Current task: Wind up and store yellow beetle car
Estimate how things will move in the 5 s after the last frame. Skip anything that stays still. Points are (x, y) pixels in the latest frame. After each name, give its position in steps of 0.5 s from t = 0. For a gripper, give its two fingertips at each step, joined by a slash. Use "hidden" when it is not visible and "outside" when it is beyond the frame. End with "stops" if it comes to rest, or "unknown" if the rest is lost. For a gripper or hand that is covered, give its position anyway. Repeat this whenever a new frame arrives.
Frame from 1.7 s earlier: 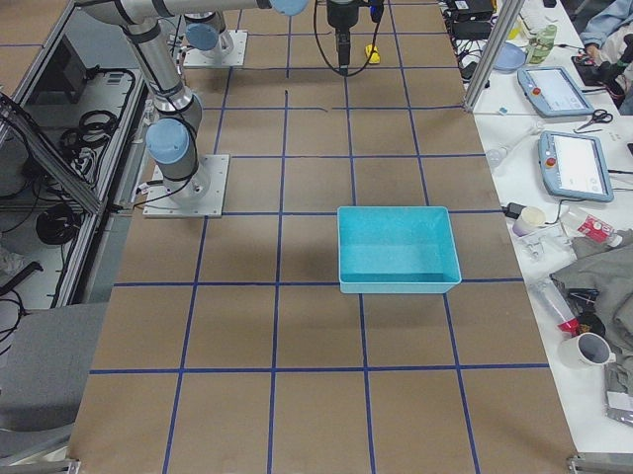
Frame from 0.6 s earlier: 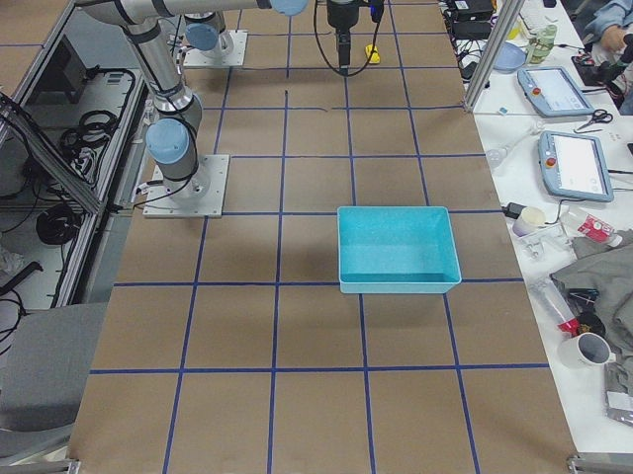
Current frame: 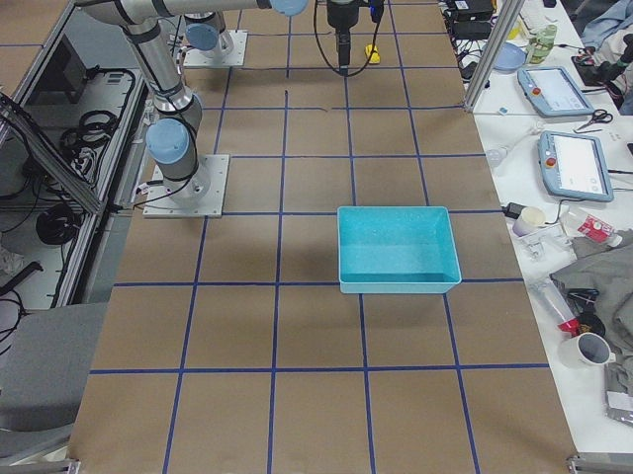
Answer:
robot's left gripper: outside outside outside outside outside outside outside outside outside outside/(368, 7) (355, 15)/(376, 17)

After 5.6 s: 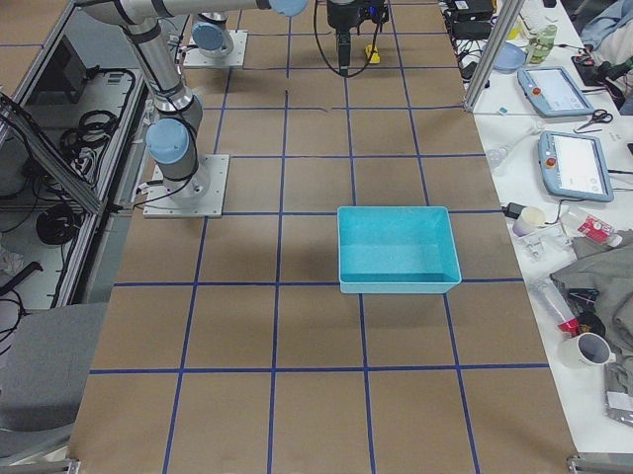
yellow beetle toy car: (372, 54) (372, 54) (372, 54) (373, 54) (374, 54) (375, 54) (374, 60) (374, 67) (373, 73) (373, 69) (373, 62)
robot's left gripper: (361, 38)/(381, 35) (362, 48)/(381, 44) (360, 54)/(379, 51) (362, 54)/(381, 51) (362, 55)/(381, 53) (369, 58)/(379, 57) (373, 63)/(383, 62) (370, 75)/(380, 74) (369, 75)/(379, 76) (369, 70)/(379, 71) (371, 63)/(381, 63)

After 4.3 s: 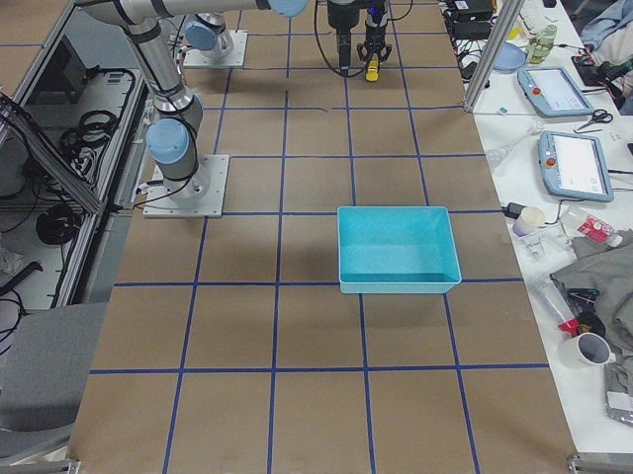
yellow beetle toy car: (373, 71) (373, 64) (374, 57) (374, 51) (373, 48) (372, 44) (371, 73) (370, 111) (370, 152) (369, 193) (369, 203)
robot's left gripper: (369, 72)/(379, 73) (370, 65)/(380, 66) (371, 59)/(381, 59) (370, 53)/(380, 53) (370, 48)/(379, 48) (368, 45)/(378, 45) (367, 39)/(384, 38) (370, 15)/(387, 18) outside outside outside

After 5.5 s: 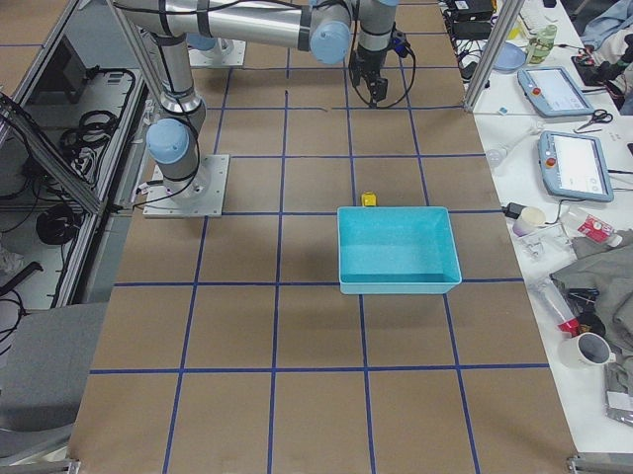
yellow beetle toy car: (369, 203) (369, 203) (369, 203) (369, 203) (369, 203) (369, 202) (368, 200) (368, 197) (384, 187) (393, 206) (392, 229)
robot's right gripper: (357, 89)/(372, 108) (362, 138)/(387, 153) (366, 176)/(393, 181) (362, 193)/(390, 193) (361, 200)/(388, 200) (358, 204)/(384, 202) (362, 206)/(376, 205) (361, 196)/(374, 197) (375, 176)/(390, 178) (386, 199)/(402, 201) (383, 234)/(398, 236)

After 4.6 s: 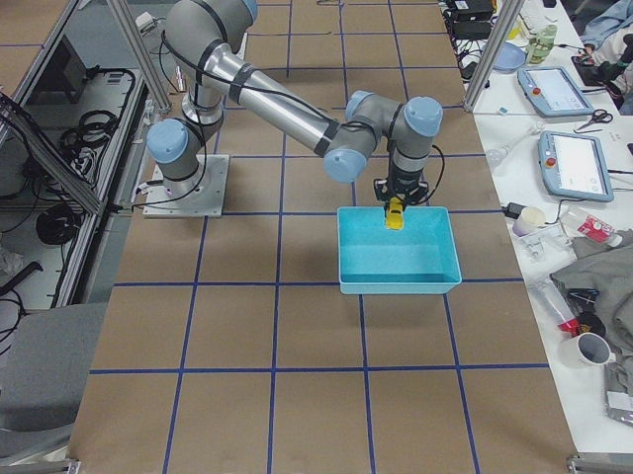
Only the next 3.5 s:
yellow beetle toy car: (395, 214) (391, 234) (387, 249) stops
robot's right gripper: (386, 209)/(402, 210) (382, 239)/(397, 240) (379, 245)/(394, 246) (377, 244)/(396, 245) (364, 211)/(393, 219) (362, 151)/(389, 165) (372, 112)/(388, 130) (366, 74)/(373, 93)

